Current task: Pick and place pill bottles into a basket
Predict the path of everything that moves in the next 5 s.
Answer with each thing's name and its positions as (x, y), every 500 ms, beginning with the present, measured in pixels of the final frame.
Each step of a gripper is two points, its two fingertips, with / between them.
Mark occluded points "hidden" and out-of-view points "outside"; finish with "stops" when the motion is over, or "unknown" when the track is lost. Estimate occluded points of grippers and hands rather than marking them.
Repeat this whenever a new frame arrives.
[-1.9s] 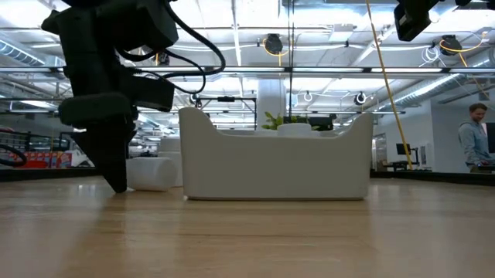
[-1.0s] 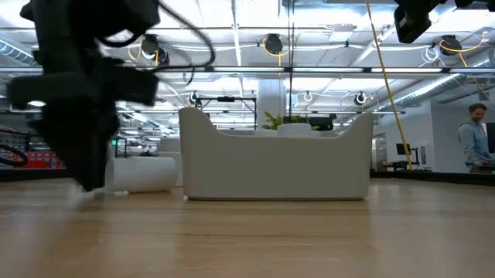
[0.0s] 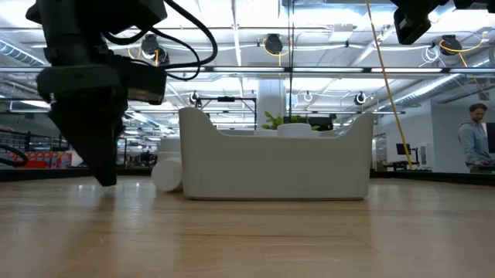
white pill bottle: (169, 175) (168, 175) (175, 175) (173, 171) (172, 173) (173, 173) (171, 172) (179, 132) (193, 66) (204, 22) (211, 15)
white plastic basket: (275, 159) (275, 159) (287, 160) stops
robot's left gripper: (115, 185)/(111, 185) (142, 166)/(153, 158) (163, 153)/(182, 141) (167, 171)/(188, 162) (165, 177)/(183, 171) (155, 193)/(170, 192) (155, 190)/(162, 189) (124, 184)/(127, 183) (155, 101)/(157, 79) (200, 35)/outside (204, 29)/outside
robot's right gripper: outside outside outside outside outside outside outside outside outside/(374, 2) outside (236, 7)/outside

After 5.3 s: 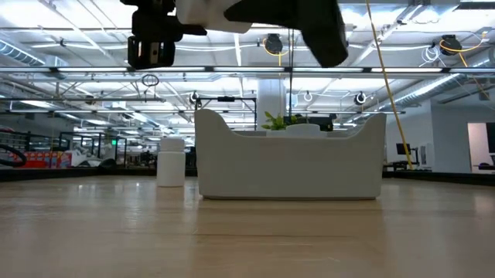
white pill bottle: (214, 10) (213, 8) (211, 7) (236, 10) (251, 12) hidden hidden hidden hidden hidden hidden
robot's left gripper: (203, 31)/outside (200, 28)/outside (201, 31)/outside (206, 34)/outside outside outside outside outside outside outside outside
robot's right gripper: (227, 27)/outside (214, 40)/(214, 1) (213, 39)/(214, 11) (236, 44)/(240, 21) (252, 2)/outside outside outside outside outside outside outside

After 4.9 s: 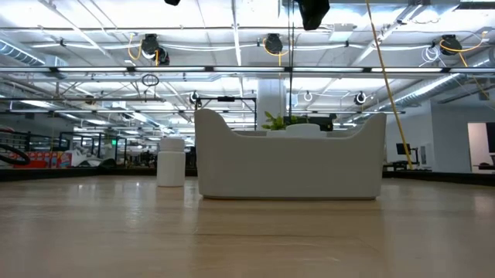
white pill bottle: hidden hidden (254, 0) (241, 43) (235, 75) (229, 88) (235, 124) (241, 143) (243, 148) (244, 152) (246, 155)
robot's left gripper: outside outside outside (230, 21)/outside (231, 76)/(235, 63) (226, 80)/(229, 66) (232, 121)/(235, 110) (238, 134)/(240, 124) (238, 134)/(240, 122) (240, 132)/(242, 121) (212, 97)/(216, 88)

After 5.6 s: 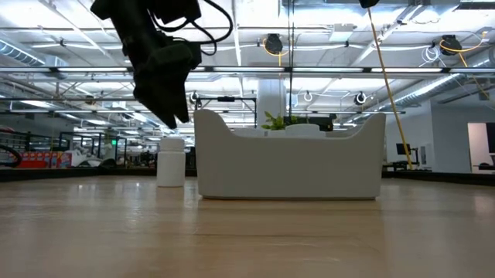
white pill bottle: (171, 162) (171, 162) (168, 162) (166, 162) (167, 162) (184, 126) (201, 90) (217, 54) (222, 101) (221, 120) (224, 155)
robot's left gripper: (178, 128)/(188, 122) (180, 138)/(189, 130) (175, 155)/(183, 152) (170, 159)/(177, 156) (171, 158)/(175, 155) (172, 141)/(174, 138) (193, 67)/(194, 55) (218, 48)/(219, 32) (227, 93)/(228, 82) (228, 110)/(229, 100) (236, 152)/(237, 148)

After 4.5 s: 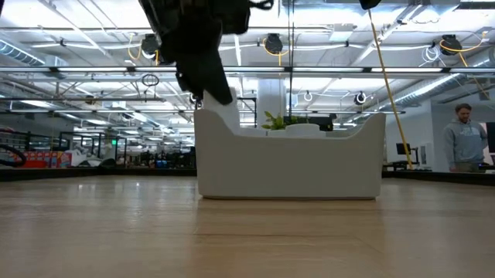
white pill bottle: (221, 120) (224, 155) stops
white pill bottle: (303, 158) (298, 158) (288, 158) stops
white plastic basket: (289, 160) (284, 160) (274, 160) stops
robot's left gripper: (228, 110)/(229, 100) (236, 152)/(237, 148) (237, 150)/(238, 142) (238, 100)/(237, 82) outside (137, 32)/outside (129, 106)/(100, 96) (125, 105)/(101, 98) (124, 84)/(99, 72) (110, 65)/(84, 52) (104, 63)/(78, 50)
robot's right gripper: outside outside outside outside outside (383, 22)/(347, 53) (401, 62)/(368, 85) (411, 76)/(381, 93) (408, 62)/(381, 80) (420, 62)/(393, 80) (426, 63)/(398, 81)

